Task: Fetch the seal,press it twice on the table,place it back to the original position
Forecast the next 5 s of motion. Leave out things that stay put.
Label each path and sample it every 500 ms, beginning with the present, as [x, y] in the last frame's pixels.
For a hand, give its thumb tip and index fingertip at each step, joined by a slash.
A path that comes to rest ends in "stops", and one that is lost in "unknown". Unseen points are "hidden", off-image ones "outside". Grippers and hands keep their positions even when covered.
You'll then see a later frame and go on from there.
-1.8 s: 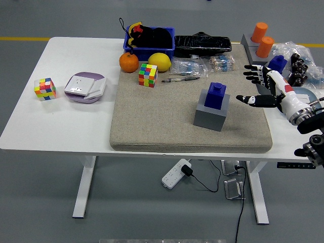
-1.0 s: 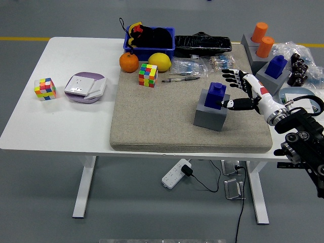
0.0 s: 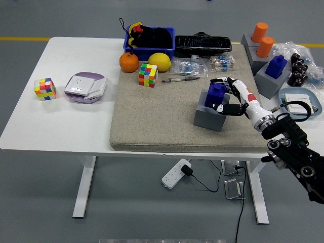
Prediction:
blue square seal: [215, 96] [216, 95] [223, 82] [239, 80] [255, 94] [245, 109] [238, 115] [237, 119] [238, 100] [229, 89] [218, 92]
five-fingered robot hand: [210, 105]/[211, 80] [213, 102]/[213, 79] [221, 89]/[220, 65] [237, 86]/[237, 62] [252, 100]/[254, 77] [243, 113]/[244, 92] [236, 120]/[236, 99] [235, 124]/[234, 103] [237, 106]/[237, 84] [227, 96]/[226, 72] [217, 99]/[215, 76]

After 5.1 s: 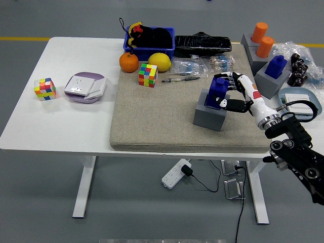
blue square seal: [217, 93] [216, 94] [213, 94] [211, 94] [212, 95] [214, 95] stops
five-fingered robot hand: [216, 100]/[214, 76] [214, 100]/[213, 77] [211, 101]/[210, 78] [208, 101]/[206, 78] [209, 102]/[208, 80] [211, 102]/[211, 80] [211, 102]/[211, 80] [209, 104]/[211, 79] [209, 104]/[213, 76] [215, 99]/[222, 68] [231, 85]/[245, 58]

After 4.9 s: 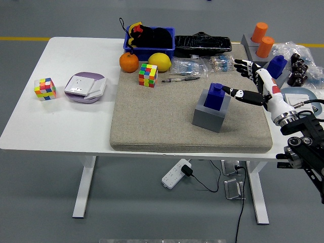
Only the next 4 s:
five-fingered robot hand: [223, 88]/[235, 61] [266, 73]/[283, 48] [301, 76]/[317, 50] [317, 71]/[323, 46] [323, 69]/[323, 44] outside outside [322, 66]/[323, 41] [320, 67]/[323, 42]

